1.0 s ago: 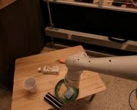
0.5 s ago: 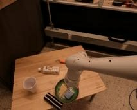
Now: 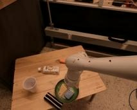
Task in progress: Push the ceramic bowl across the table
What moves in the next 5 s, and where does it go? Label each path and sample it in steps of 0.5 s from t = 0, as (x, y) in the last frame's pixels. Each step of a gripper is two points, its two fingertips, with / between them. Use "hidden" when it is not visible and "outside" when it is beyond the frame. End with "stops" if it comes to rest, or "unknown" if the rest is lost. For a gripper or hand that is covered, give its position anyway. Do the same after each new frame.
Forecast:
green ceramic bowl: (67, 91) (67, 91) (67, 91) (67, 91) (67, 91) (67, 91) (67, 91) (66, 91) (63, 89) (60, 86) (58, 82)
blue cloth: (67, 91) (67, 91) (67, 91) (67, 91) (67, 91) (67, 91) (67, 91) (67, 91) (64, 89) (60, 87) (58, 82)
black-and-white striped block: (54, 101) (54, 101) (54, 101) (54, 101) (54, 101) (54, 101) (54, 101) (54, 101) (53, 101) (50, 99) (49, 95)
robot's right gripper: (61, 95)/(75, 86) (61, 95)/(75, 86) (61, 95)/(75, 86) (66, 99)/(79, 88) (72, 102)/(84, 91) (68, 108)/(79, 95) outside/(78, 98) (65, 109)/(77, 97) (63, 105)/(74, 94) (60, 100)/(71, 89) (59, 95)/(70, 84)

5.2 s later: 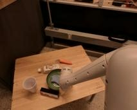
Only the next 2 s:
green ceramic bowl: (57, 80) (55, 77) (52, 75) (49, 72) (48, 70)
blue cloth: (58, 80) (55, 77) (52, 75) (49, 72) (48, 69)
black-and-white striped block: (50, 93) (48, 99) stops
white labelled bottle: (49, 69) (50, 67) (48, 65) (45, 62) (43, 60)
robot's right gripper: (59, 93)/(69, 82) (56, 89)/(67, 79) (53, 86)/(63, 76) (49, 81)/(59, 71) (46, 77)/(55, 68)

